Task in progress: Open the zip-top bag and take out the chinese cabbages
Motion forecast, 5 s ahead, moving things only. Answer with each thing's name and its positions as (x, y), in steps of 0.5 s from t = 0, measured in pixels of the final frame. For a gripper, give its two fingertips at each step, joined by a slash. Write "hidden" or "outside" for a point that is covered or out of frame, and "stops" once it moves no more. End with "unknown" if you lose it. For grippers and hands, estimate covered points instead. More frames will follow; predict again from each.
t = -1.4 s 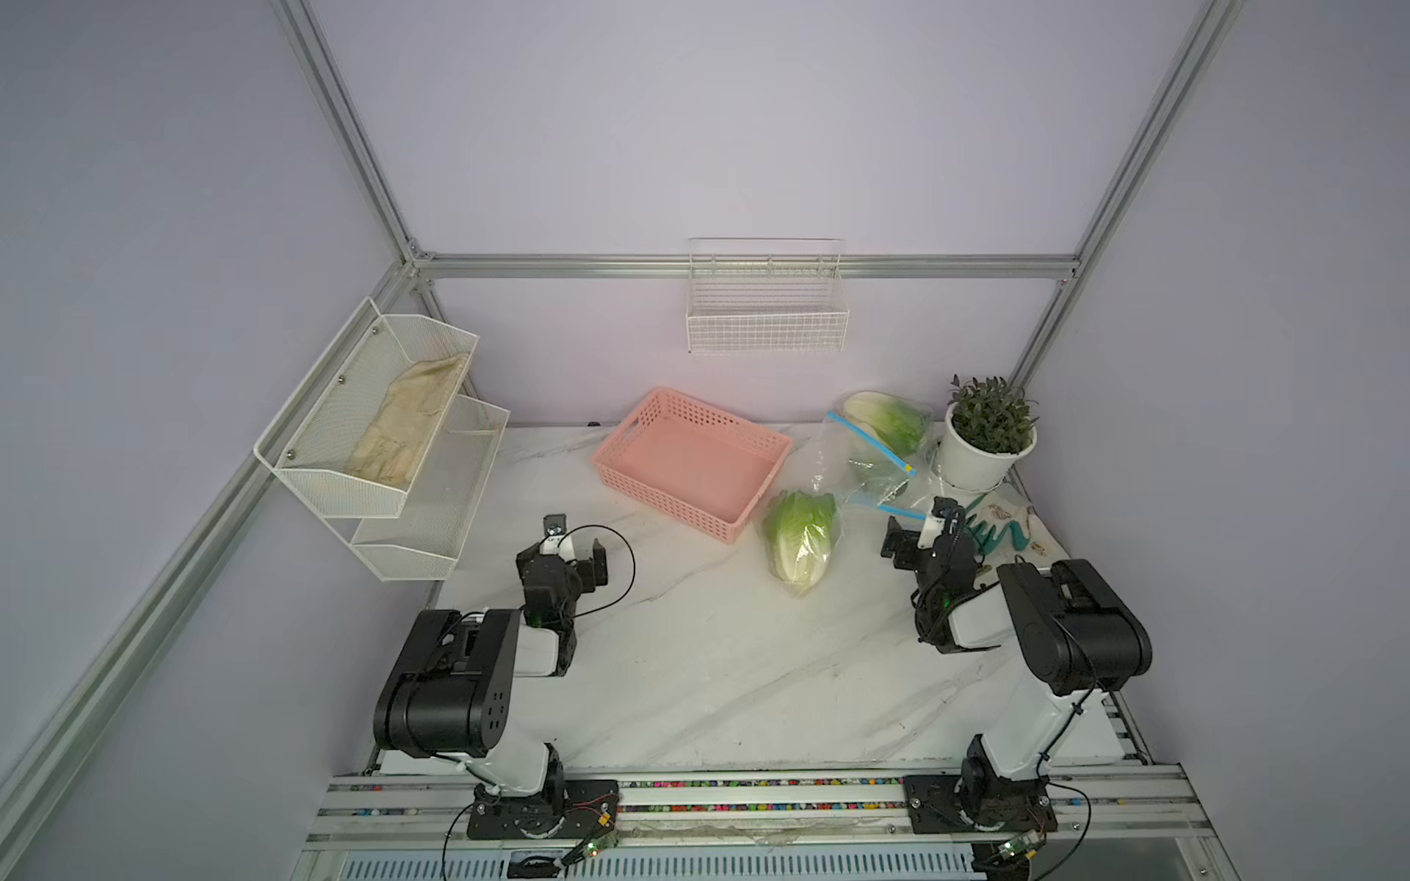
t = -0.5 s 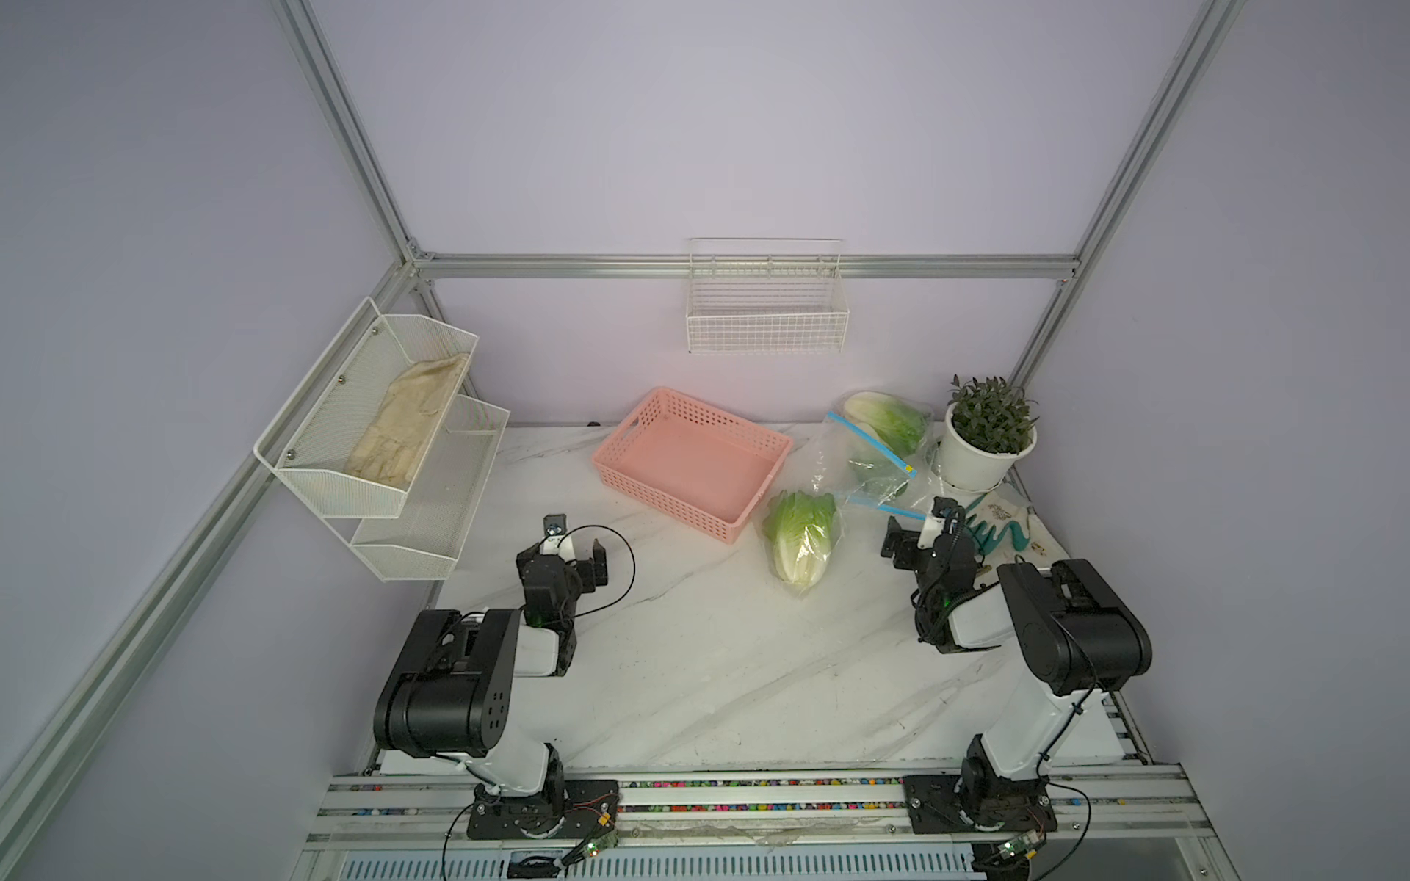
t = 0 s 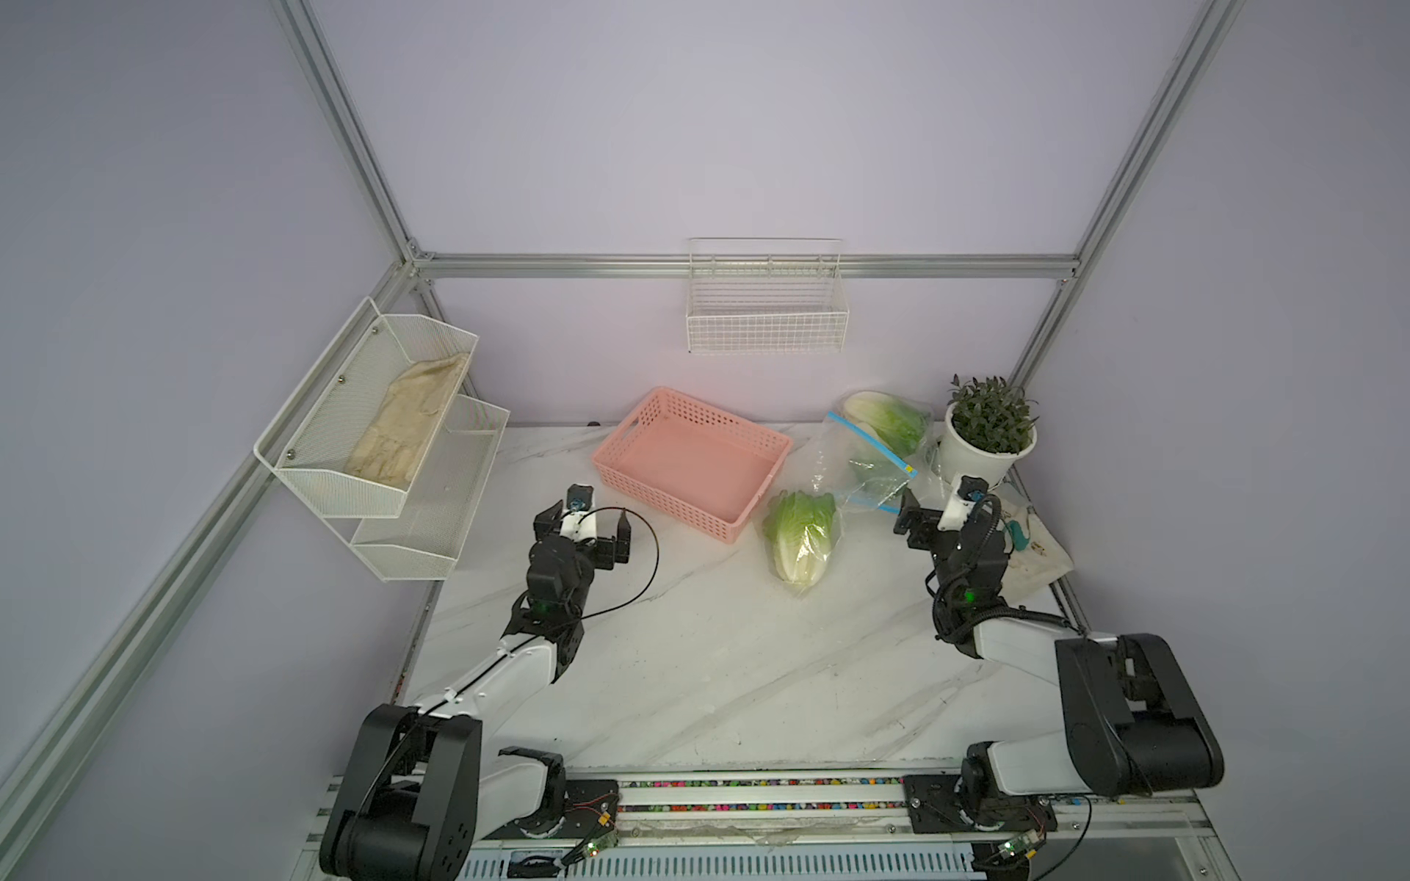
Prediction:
pink plastic basket: (692, 463) (692, 463) (692, 463) (690, 463) (683, 463) (643, 471) (625, 477) (614, 481) stops
clear zip-top bag with blue seal: (826, 500) (826, 500) (826, 500) (826, 500) (826, 500) (826, 500) (826, 500) (826, 500) (825, 496) (818, 485) (789, 524)
chinese cabbage: (802, 540) (802, 540) (802, 540) (802, 540) (802, 540) (802, 540) (802, 540) (802, 540) (802, 538) (799, 535) (775, 568)
robot's left gripper: (567, 502)/(624, 512) (696, 453)/(740, 482) (733, 473)/(762, 490) (752, 487)/(766, 495) (755, 491)/(759, 493) (731, 486)/(736, 486) (708, 487)/(714, 487) (685, 485)/(728, 486) (687, 473)/(743, 480) (670, 446)/(730, 465) (708, 430)/(755, 484)
robot's right gripper: (905, 491)/(958, 498) (900, 460)/(947, 468) (874, 443)/(910, 461) (876, 446)/(914, 465) (876, 450)/(914, 469) (876, 450)/(913, 469) (875, 454)/(913, 473) (882, 454)/(919, 477) (883, 455)/(886, 457) (872, 426)/(874, 425) (834, 454)/(835, 453)

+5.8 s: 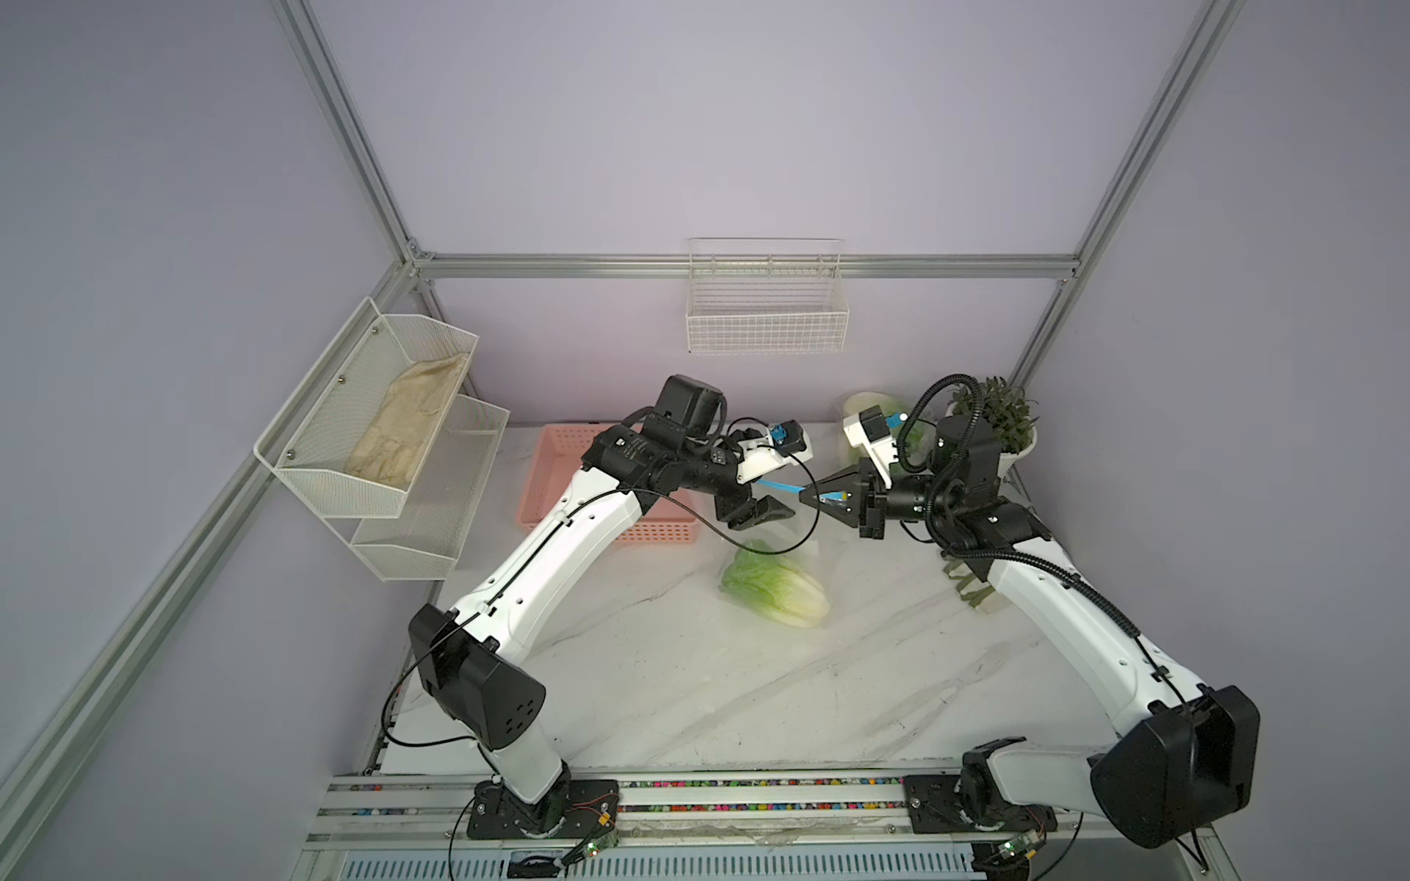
clear zip-top bag with blue seal: (773, 548) (765, 547) (737, 559) (717, 566) stops
chinese cabbage: (775, 586) (776, 577) (747, 593) (727, 605) stops
robot's left gripper: (785, 467)/(793, 512) (786, 496)/(786, 498) (753, 510)/(754, 512) (734, 513)/(734, 515) (736, 514)/(736, 516) (735, 513)/(735, 515) (745, 488)/(760, 527) (792, 486)/(801, 514) (793, 476)/(797, 491) stops

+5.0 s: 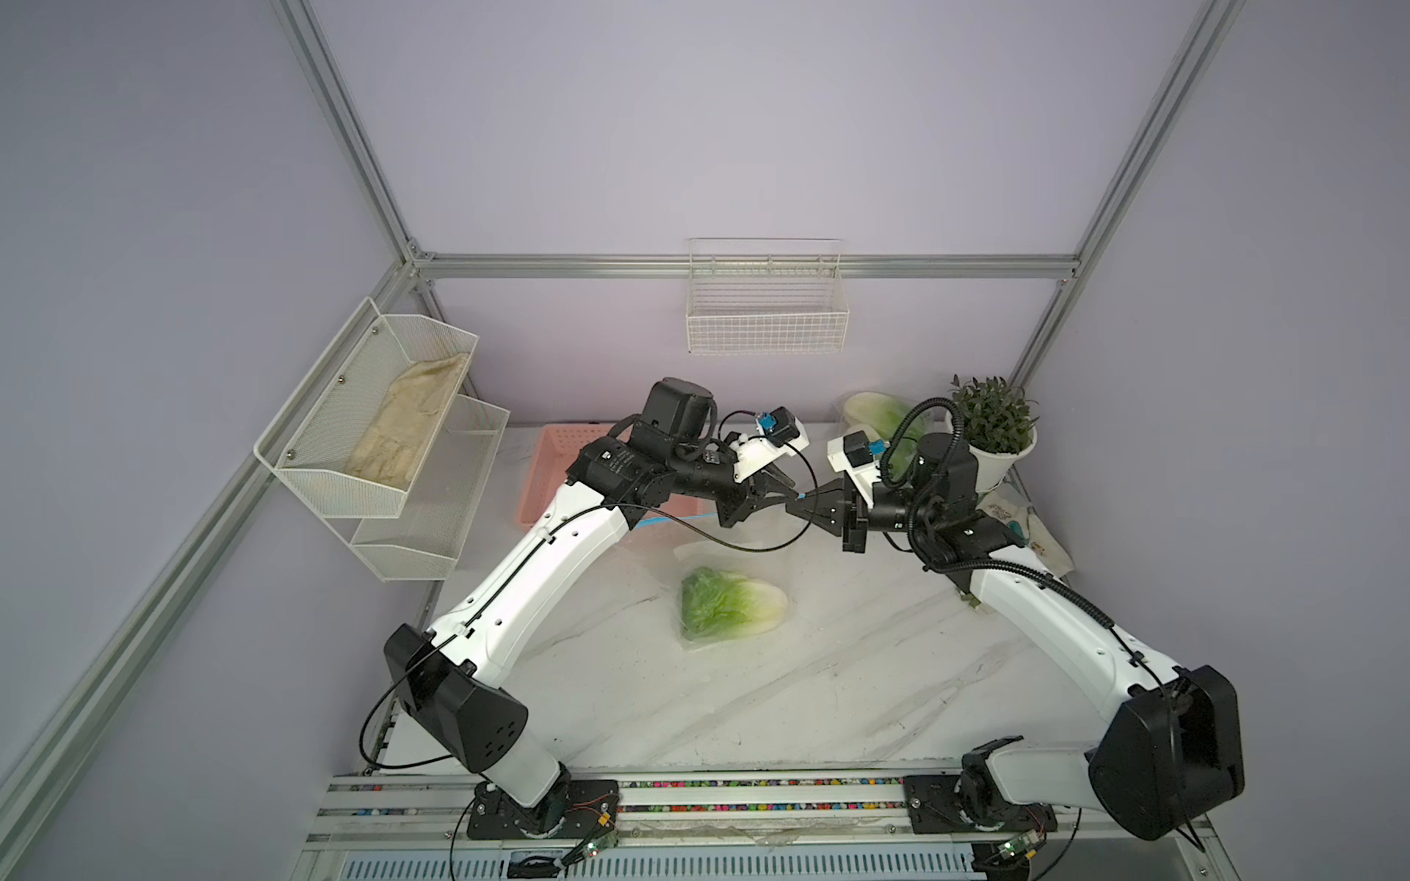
clear zip-top bag with blue seal: (725, 566) (725, 566) (726, 565) (730, 563) (732, 562) (732, 562) (732, 558) (738, 550) (753, 534) (763, 526) (765, 524)
chinese cabbage: (732, 603) (732, 603) (732, 603) (733, 605) (734, 606) (734, 606) (733, 602) (740, 594) (749, 578) stops
robot's left gripper: (794, 486)/(797, 495) (795, 493)/(796, 496) (787, 493)/(788, 496) (772, 493)/(773, 495) (767, 491)/(768, 494) (767, 491)/(768, 494) (766, 489)/(767, 492) (749, 487)/(751, 490) (723, 498)/(725, 501) (701, 512)/(703, 515) (715, 515)/(717, 518)
robot's right gripper: (786, 508)/(786, 507) (786, 507)/(786, 505) (786, 500)/(786, 499) (784, 506)/(785, 500) (786, 498)/(788, 486) (777, 499)/(778, 492) (774, 493)/(774, 492) (792, 472)/(792, 471) (820, 446)/(821, 446) (823, 437)/(825, 436) (865, 440)/(880, 449)

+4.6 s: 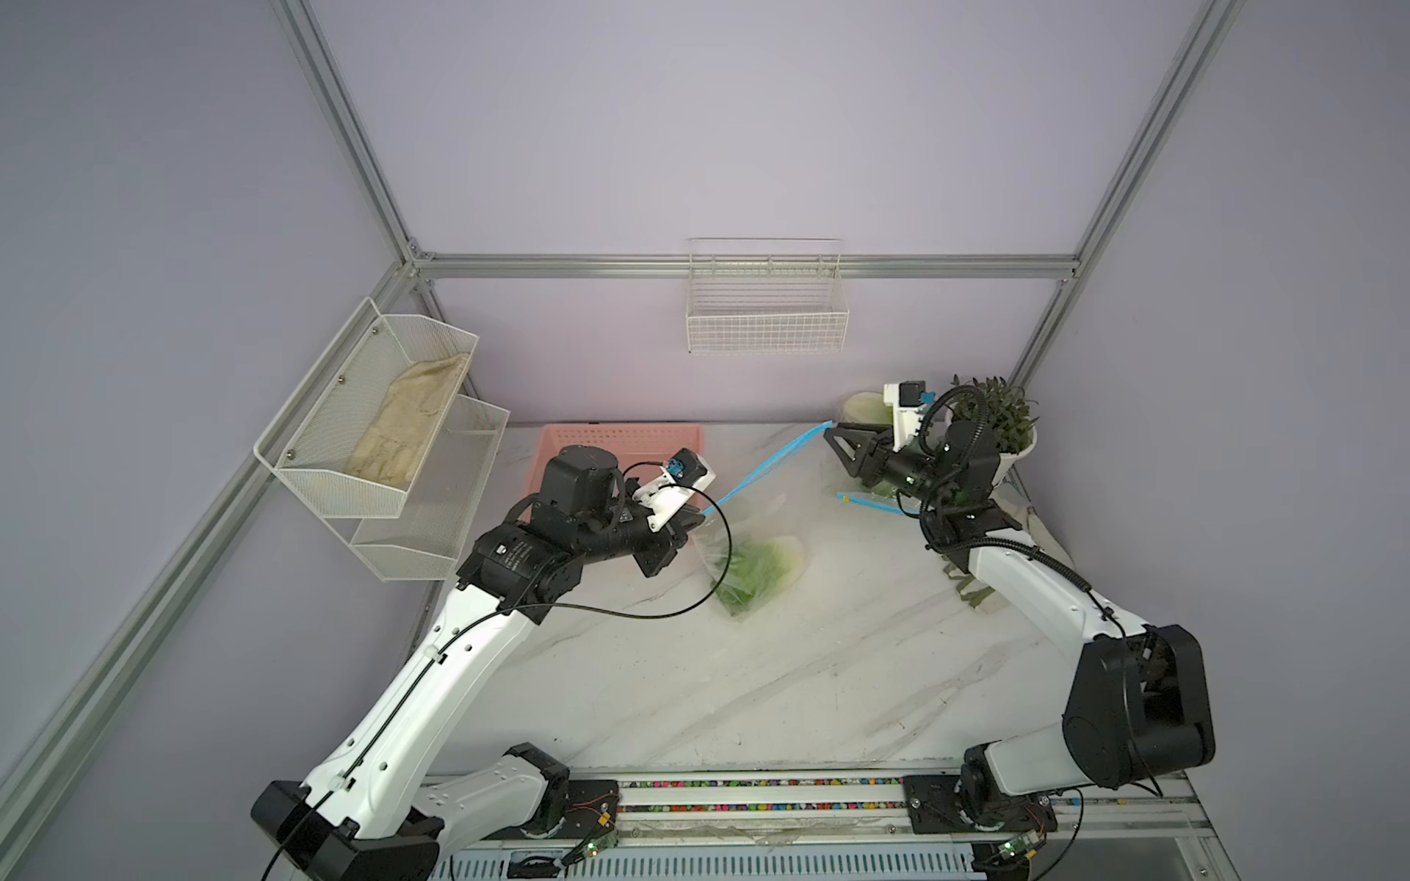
clear zip-top bag with blue seal: (765, 524) (765, 524) (767, 524) (768, 526) (769, 526) (769, 526) (765, 526) (788, 521) (816, 518) (816, 528) (802, 542)
chinese cabbage: (756, 573) (758, 573) (758, 573) (758, 573) (758, 573) (758, 573) (756, 571) (778, 563) (826, 565) stops
robot's left gripper: (700, 514)/(702, 517) (719, 517)/(721, 520) (727, 521)/(728, 523) (722, 507)/(738, 534) (721, 442)/(767, 467) (761, 443)/(792, 458) (749, 453)/(766, 462) (749, 454)/(751, 455) (774, 451)/(775, 452) (741, 491)/(762, 496) (769, 485)/(778, 487)
robot's right gripper: (827, 432)/(839, 427) (850, 445)/(864, 455) (797, 457)/(809, 469) (803, 473)/(804, 474) (800, 472)/(801, 472) (799, 472)/(800, 473) (806, 474)/(807, 474) (828, 460)/(829, 460) (883, 416)/(885, 416) (805, 475)/(807, 475) (785, 474)/(786, 474)

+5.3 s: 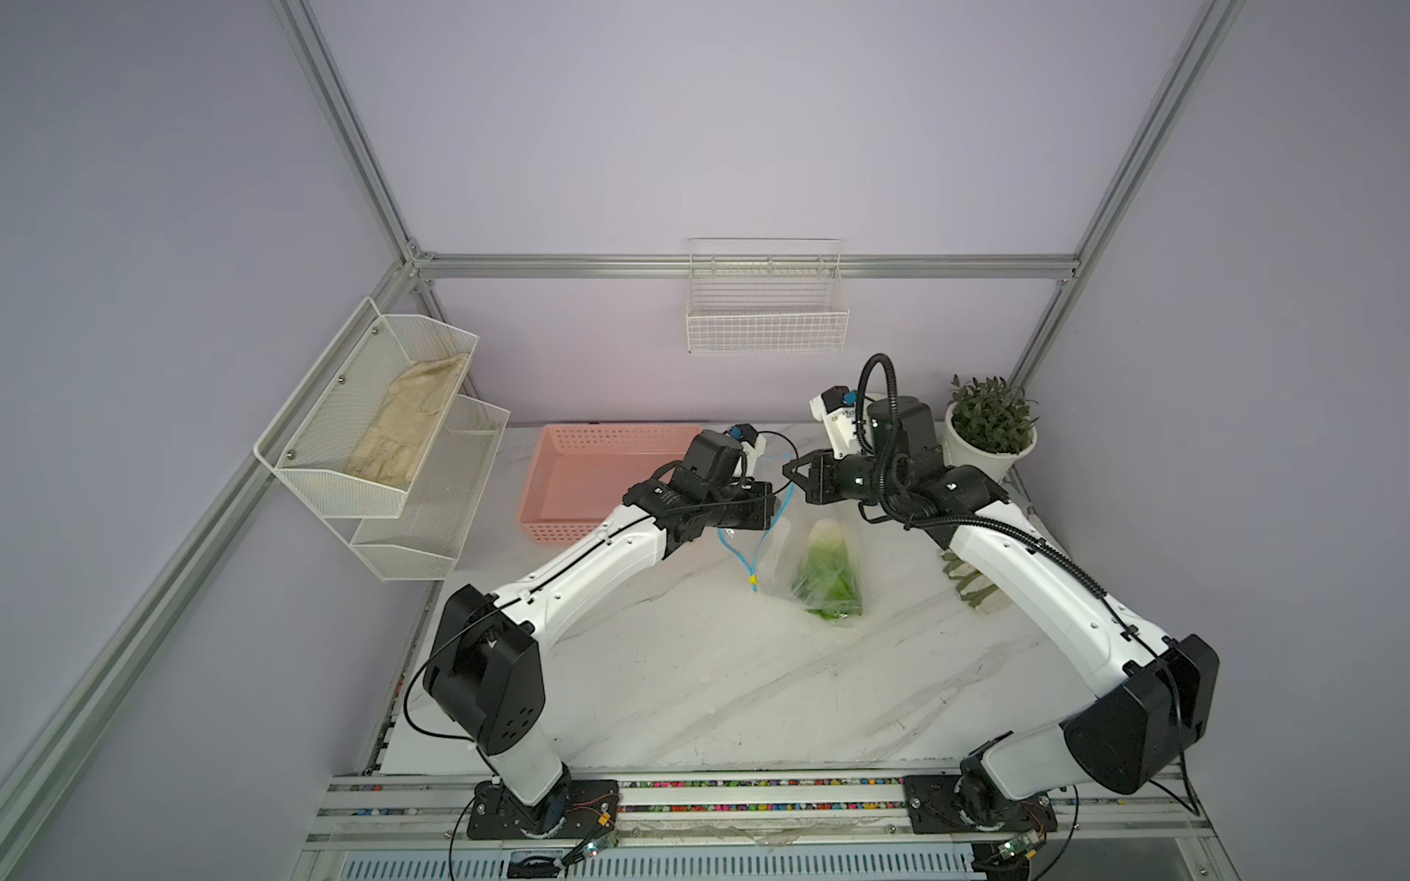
robot's left gripper: (775, 506)/(782, 506) (782, 514)/(785, 514) (783, 525)/(785, 525) (785, 531)/(787, 531) (768, 558)/(786, 559) (779, 565)/(780, 565) (779, 566)/(780, 566) (780, 572)/(782, 571) (779, 581)/(780, 581) (775, 585)/(784, 583) (777, 582)/(795, 576)
robot's right gripper: (782, 470)/(784, 470) (783, 461)/(784, 461) (780, 458)/(781, 459) (777, 463)/(778, 463) (843, 473)/(865, 481) (829, 544)/(846, 554) (801, 561)/(809, 564) (839, 533)/(863, 548) (839, 558)/(839, 559) stops

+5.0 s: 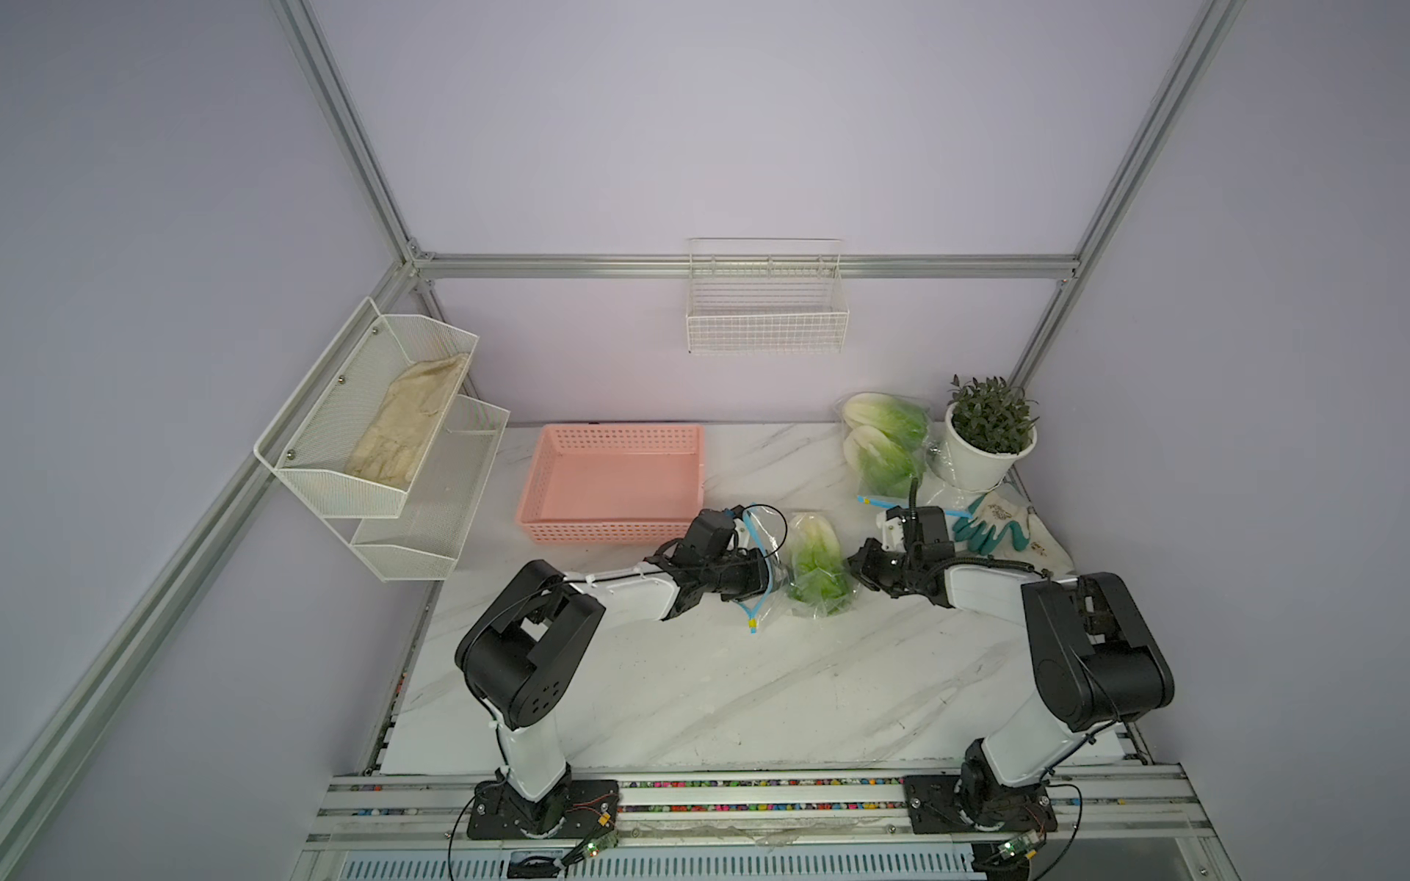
chinese cabbage: (817, 564) (816, 565) (816, 567) (817, 568) (819, 566) (813, 570) (804, 575) (795, 580) stops
robot's right gripper: (840, 565)/(841, 566) (834, 568)/(835, 568) (833, 568)/(833, 569) (827, 568)/(827, 568) (831, 558)/(832, 558) (860, 546)/(860, 546) (889, 540)/(890, 540) (874, 544)/(875, 545) (844, 557)/(845, 557) (814, 566)/(815, 566) (820, 562)/(821, 563)

